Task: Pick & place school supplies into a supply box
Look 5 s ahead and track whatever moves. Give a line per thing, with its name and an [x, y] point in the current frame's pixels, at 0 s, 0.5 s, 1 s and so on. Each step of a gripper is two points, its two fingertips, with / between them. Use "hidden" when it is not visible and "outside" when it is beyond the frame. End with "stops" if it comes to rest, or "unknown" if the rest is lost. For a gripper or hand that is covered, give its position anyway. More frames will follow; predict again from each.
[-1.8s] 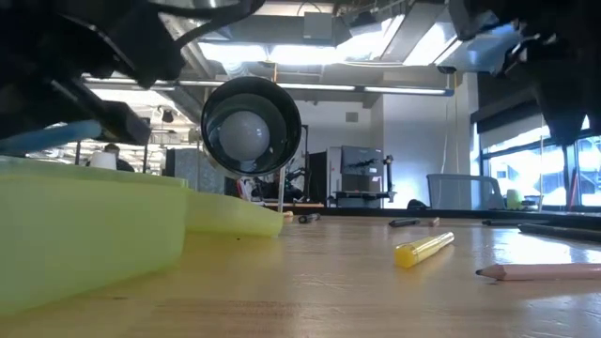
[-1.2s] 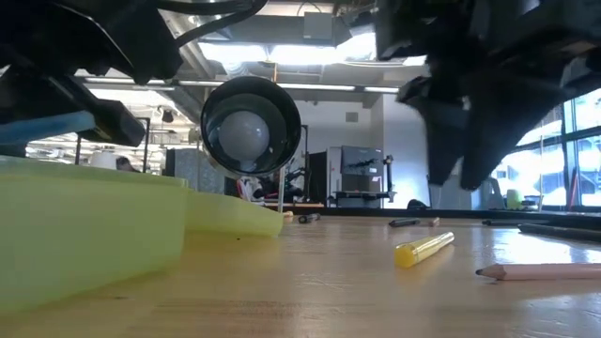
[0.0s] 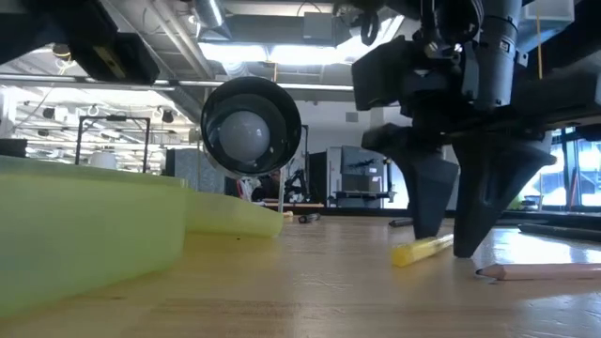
yellow highlighter: [424, 249] [433, 246] [434, 245] hidden hidden hidden hidden hidden hidden hidden [75, 11]
robot's left gripper: outside [33, 65]/[9, 46] outside outside outside outside outside outside outside outside outside
robot's right gripper: [456, 253]/[425, 245] [444, 252]/[438, 250] [444, 245]/[441, 244] [341, 87]/[340, 90] outside outside outside outside outside outside [344, 14]/[351, 40]

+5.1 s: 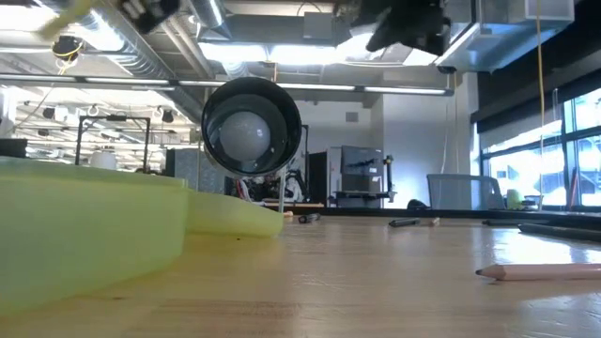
yellow highlighter: [75, 11] [20, 70] hidden hidden hidden hidden hidden hidden hidden hidden hidden
black marker: [565, 233] [565, 233] [565, 233] [565, 233] [565, 233] [565, 233] [558, 232] [410, 132] [262, 33] [239, 13] [248, 12]
robot's left gripper: outside [12, 85]/[2, 78] outside outside outside outside [73, 50]/[59, 25] outside outside outside outside
robot's right gripper: [361, 20]/[368, 45] [467, 91]/[478, 99] [481, 97]/[493, 102] [535, 140]/[549, 136] [543, 210]/[557, 204] [547, 234]/[562, 229] [554, 234]/[556, 234] [492, 178]/[493, 178] outside outside outside

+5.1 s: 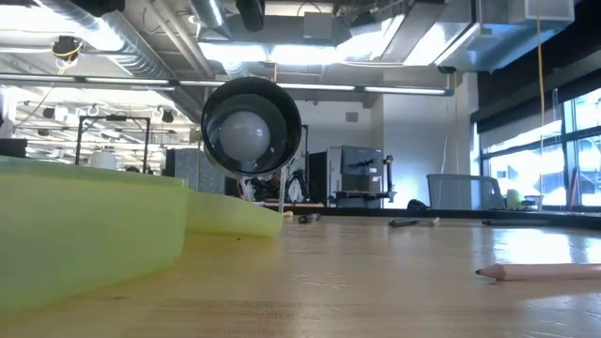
black marker: [250, 12] [253, 11] [259, 10] [217, 19] [108, 42] hidden hidden hidden hidden hidden hidden
robot's left gripper: outside outside outside outside [172, 34]/[168, 28] outside outside outside outside outside outside
robot's right gripper: outside outside outside outside outside [568, 39]/[545, 75] outside outside outside outside outside

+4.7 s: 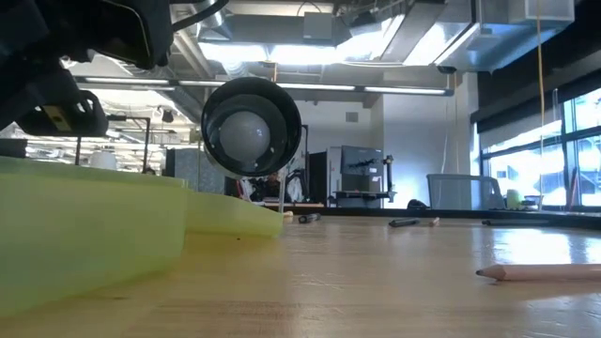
wooden pencil: [554, 272] [554, 272] [554, 272] [545, 266] [532, 260] hidden hidden hidden hidden hidden hidden
robot's left gripper: outside outside outside outside outside [134, 34]/[132, 22] outside outside outside outside outside

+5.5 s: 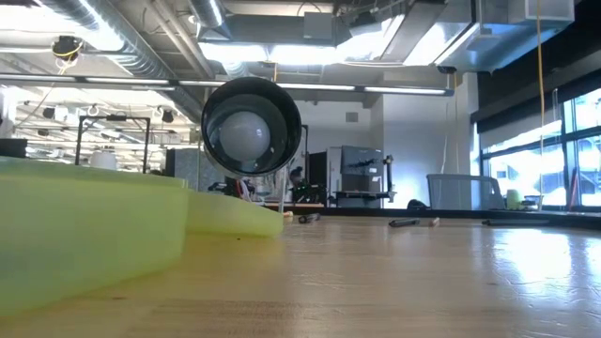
wooden pencil: hidden [58, 51] [36, 16] [37, 7] [51, 42] [60, 47] [42, 51] [20, 90] hidden hidden hidden
robot's left gripper: outside [115, 26]/[112, 21] outside outside outside outside outside outside outside outside [156, 13]/[153, 3]

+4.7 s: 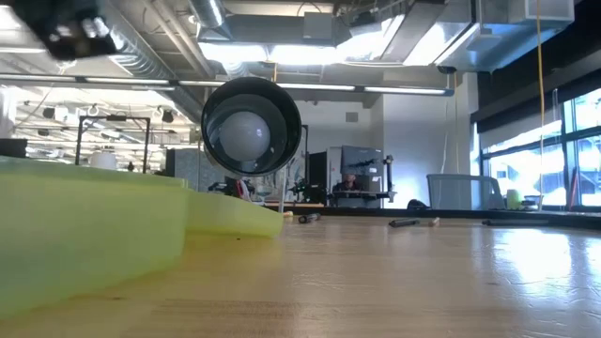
black pen: [516, 223] [516, 223] [516, 223] [516, 223] [516, 223] [516, 223] [516, 223] [516, 223] [504, 212] [489, 197] hidden
robot's left gripper: [36, 38]/[24, 23] [162, 15]/[160, 5] [196, 10]/[197, 2] [197, 11]/[197, 2] [199, 11]/[200, 4] [201, 12]/[202, 5] [201, 12]/[202, 5] [203, 12]/[203, 6] [203, 11]/[204, 6] outside outside
robot's right gripper: outside [443, 92]/[453, 96] [474, 121]/[481, 120] [513, 181]/[520, 179] [494, 204]/[499, 201] [500, 217]/[502, 214] [508, 226]/[507, 223] [507, 227]/[507, 226] [505, 223]/[505, 223] [469, 194]/[469, 195] outside

